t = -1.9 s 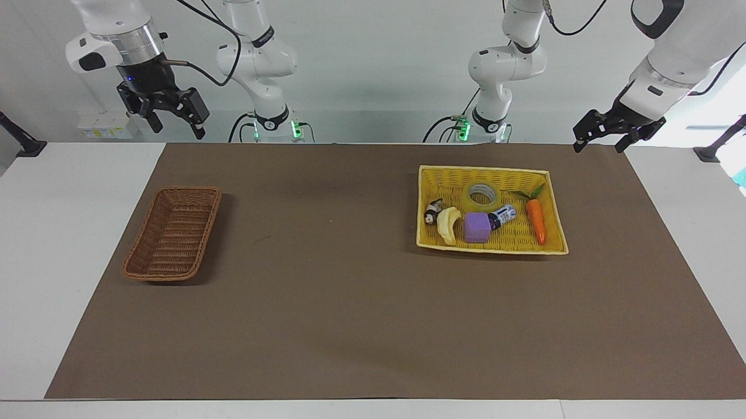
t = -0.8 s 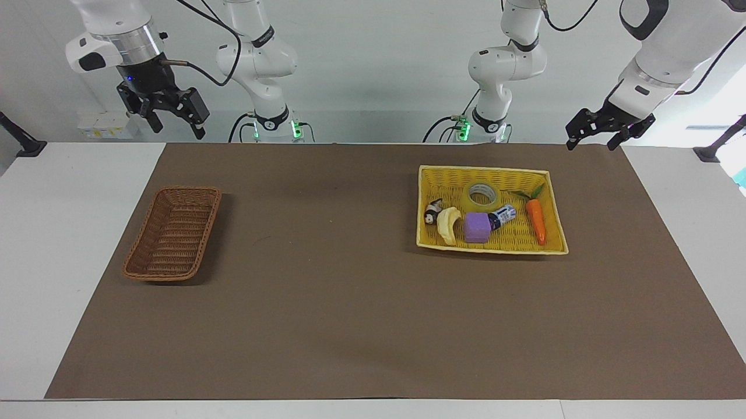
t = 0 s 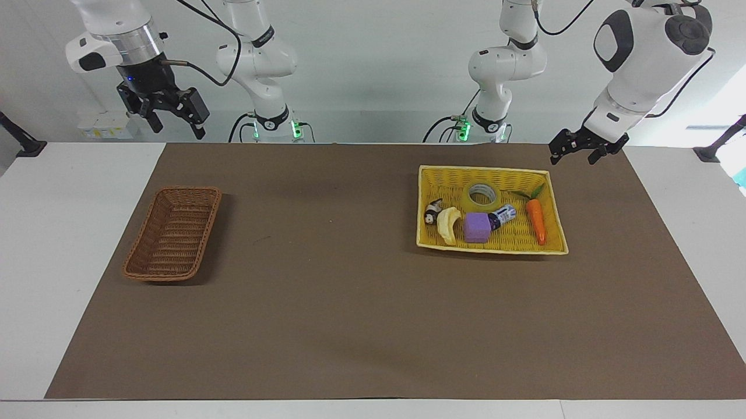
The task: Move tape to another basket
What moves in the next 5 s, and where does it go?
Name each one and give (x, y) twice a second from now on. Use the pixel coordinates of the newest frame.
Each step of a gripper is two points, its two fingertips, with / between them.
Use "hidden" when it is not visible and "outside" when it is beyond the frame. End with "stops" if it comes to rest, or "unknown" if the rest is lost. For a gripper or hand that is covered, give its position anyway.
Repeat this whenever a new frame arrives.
yellow tape roll: (480, 197) (480, 197) (480, 197) (480, 197) (477, 196) (473, 192) (464, 184) (413, 169) (360, 148) (329, 136) (323, 132)
robot's left gripper: (557, 162)/(592, 162) (534, 173)/(567, 171) (500, 186)/(529, 184) (479, 196)/(505, 193) (480, 200)/(490, 198) (481, 197)/(488, 196) (479, 184)/(485, 183) (426, 173)/(433, 170) (369, 147)/(375, 144) (330, 136)/(337, 134) (329, 135)/(336, 134)
robot's right gripper: (160, 129)/(199, 135) (160, 129)/(199, 135) (160, 129)/(199, 135) (160, 129)/(199, 135) (160, 129)/(199, 135) (160, 129)/(199, 135) (160, 129)/(199, 135) (160, 129)/(199, 135) (160, 129)/(199, 135) (171, 144)/(214, 144) (218, 153)/(255, 145)

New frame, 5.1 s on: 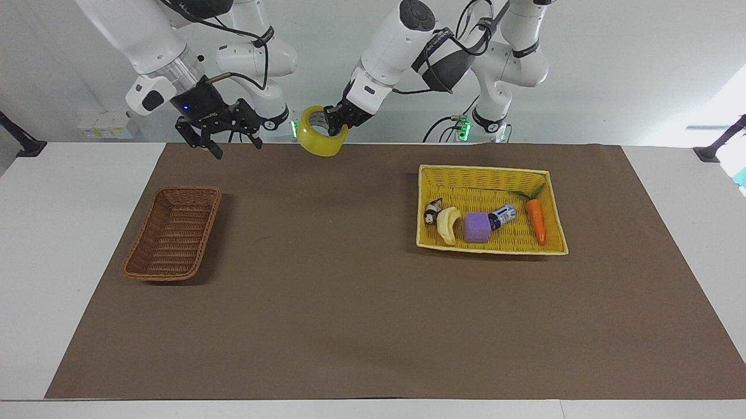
yellow tape roll: (323, 132) (323, 130) (323, 131) (324, 132) (326, 135) (326, 135) (318, 131) (295, 136) (250, 149) (210, 172) (175, 214)
robot's left gripper: (330, 135)/(337, 134) (330, 135)/(338, 134) (331, 135)/(338, 135) (334, 138)/(342, 138) (335, 141)/(343, 141) (334, 141)/(342, 142) (329, 134)/(344, 137) (328, 126)/(353, 131) (369, 126)/(385, 131) (418, 150)/(436, 151) (472, 170)/(497, 172)
robot's right gripper: (227, 155)/(263, 145) (272, 150)/(302, 134) (289, 148)/(316, 129) (294, 146)/(320, 127) (299, 144)/(320, 130) (307, 144)/(324, 133) (308, 140)/(310, 139) (283, 145)/(284, 144) (240, 156)/(240, 156) (187, 199)/(187, 199) (167, 221)/(167, 221)

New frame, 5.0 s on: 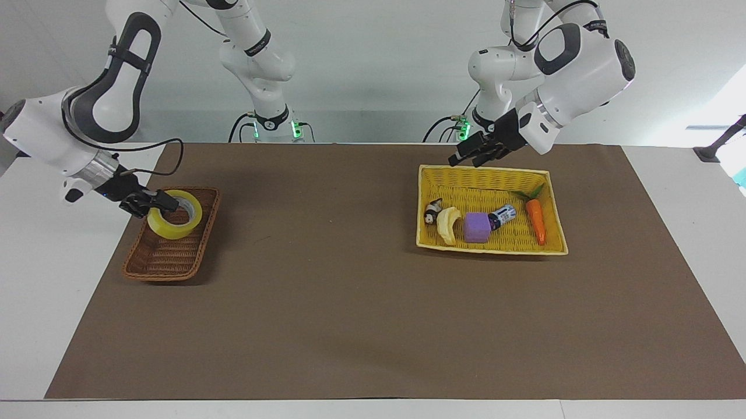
yellow tape roll: (175, 214) (174, 215) (181, 226) (176, 234) (169, 239) stops
robot's left gripper: (467, 169)/(492, 171) (495, 170)/(525, 172) (525, 170)/(560, 172) (560, 162)/(597, 164) (577, 151)/(617, 152) (582, 143)/(624, 145) (576, 154)/(617, 158) (576, 150)/(615, 151) (576, 143)/(615, 142) stops
robot's right gripper: (167, 220)/(167, 220) (172, 227)/(172, 227) (176, 229)/(178, 229) (155, 229)/(174, 226) (136, 219)/(169, 213) (151, 209)/(188, 209) (166, 170)/(204, 173) (175, 151)/(215, 156) (167, 140)/(208, 145) (165, 129)/(207, 131) (165, 129)/(207, 131)

